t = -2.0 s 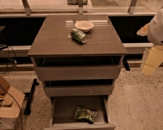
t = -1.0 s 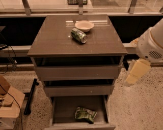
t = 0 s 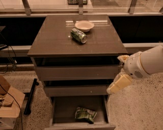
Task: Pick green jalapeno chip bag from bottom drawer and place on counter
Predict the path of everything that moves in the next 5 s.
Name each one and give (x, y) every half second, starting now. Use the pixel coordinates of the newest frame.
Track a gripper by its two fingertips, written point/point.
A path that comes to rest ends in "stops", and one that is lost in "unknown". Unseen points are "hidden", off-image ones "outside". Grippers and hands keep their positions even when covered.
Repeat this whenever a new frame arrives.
robot gripper with yellow fingers: (118, 58)/(108, 92) (117, 60)/(106, 93) (113, 67)/(101, 97) (108, 75)/(97, 102) (104, 86)/(95, 109) (102, 91)/(93, 113) (99, 95)/(89, 116) (97, 99)/(88, 117) (97, 100)/(87, 117) (97, 101)/(86, 117) (95, 103)/(85, 118)

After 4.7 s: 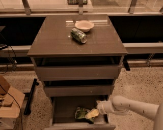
green jalapeno chip bag: (85, 115) (85, 115) (85, 114) (84, 114) (83, 114) (81, 115) (80, 116) (81, 115) (84, 111) (85, 108) (86, 105)
robot gripper with yellow fingers: (97, 102)/(86, 117) (94, 103)/(84, 118) (93, 106)/(83, 118) (91, 109)/(83, 119) (89, 111)/(82, 119) (86, 115)/(84, 118) (85, 115)/(85, 118) (86, 113)/(85, 116) (89, 109)/(88, 112) (92, 107)/(91, 109) (95, 104)/(94, 107)

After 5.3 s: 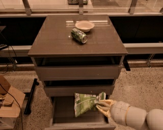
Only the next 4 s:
green jalapeno chip bag: (87, 103) (84, 98) (82, 96) (80, 89) (76, 76) (72, 57) (66, 43) (62, 39) (57, 36)
robot gripper with yellow fingers: (98, 102)/(96, 105) (94, 94)/(94, 98) (93, 92)/(92, 96) (90, 85)/(90, 88) (85, 69)/(85, 73) (80, 47)/(80, 51) (76, 31)/(75, 36) (70, 28)/(70, 32) (65, 24)/(64, 28)

